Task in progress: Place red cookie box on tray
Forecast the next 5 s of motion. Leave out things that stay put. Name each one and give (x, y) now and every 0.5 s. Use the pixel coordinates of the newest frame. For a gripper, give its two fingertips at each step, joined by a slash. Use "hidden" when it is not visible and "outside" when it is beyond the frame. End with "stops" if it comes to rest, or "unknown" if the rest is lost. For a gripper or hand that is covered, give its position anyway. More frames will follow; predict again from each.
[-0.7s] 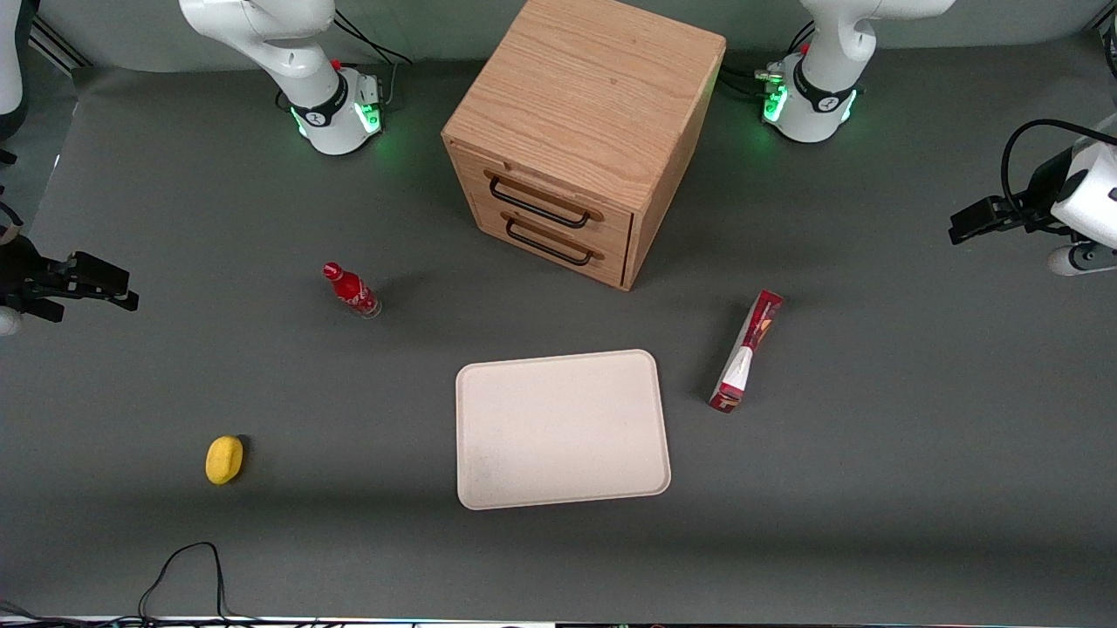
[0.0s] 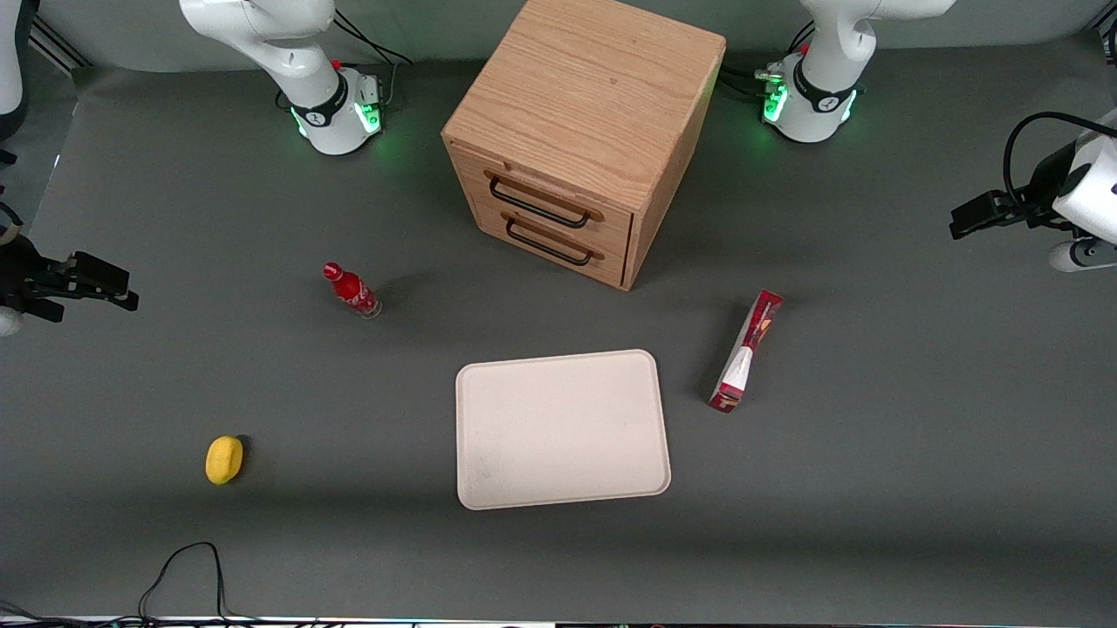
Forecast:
red cookie box: (745, 352) (745, 352) (745, 352) (745, 352) (745, 352) (745, 352) (745, 352) (747, 352) (792, 331) (871, 296) (833, 312)
gripper: (956, 231)/(1025, 221) (927, 240)/(998, 233) (808, 241)/(877, 234) (747, 250)/(814, 248) (754, 296)/(811, 318) (737, 322)/(783, 345) (727, 333)/(766, 353) (739, 343)/(750, 349) (777, 335)/(779, 335) (904, 273)/(907, 273) (841, 298)/(843, 298)

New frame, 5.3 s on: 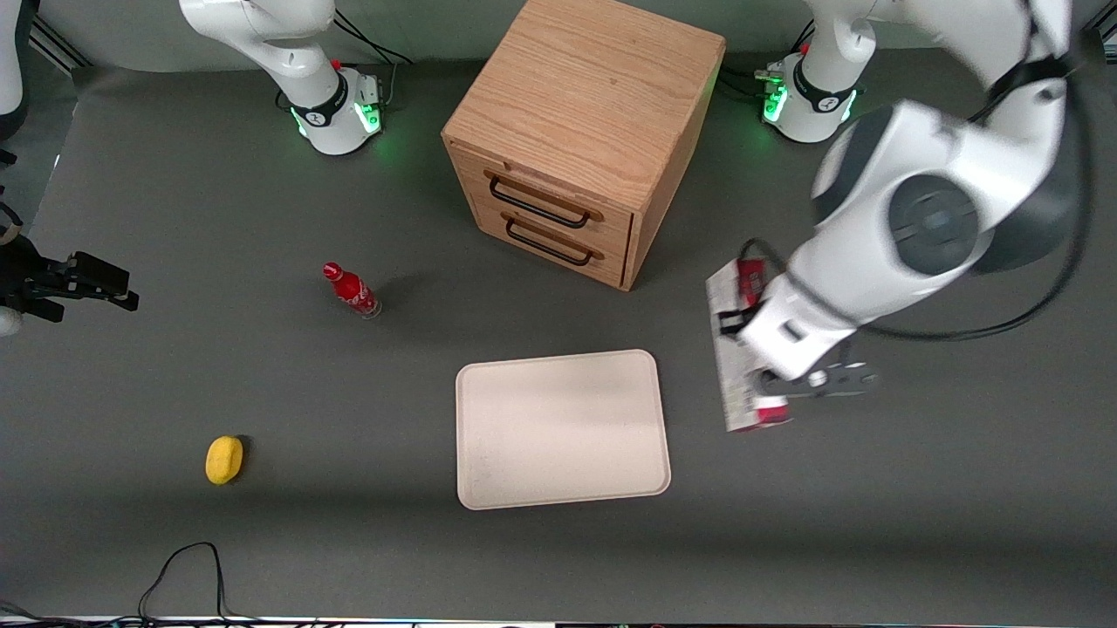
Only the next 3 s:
red cookie box: (747, 344) (654, 396) (640, 406) stops
gripper: (741, 341)/(743, 340) (647, 392)/(649, 392) (634, 404)/(636, 404) (632, 405)/(635, 405) (617, 413)/(657, 409) (695, 366)/(757, 362) (868, 269)/(937, 261)

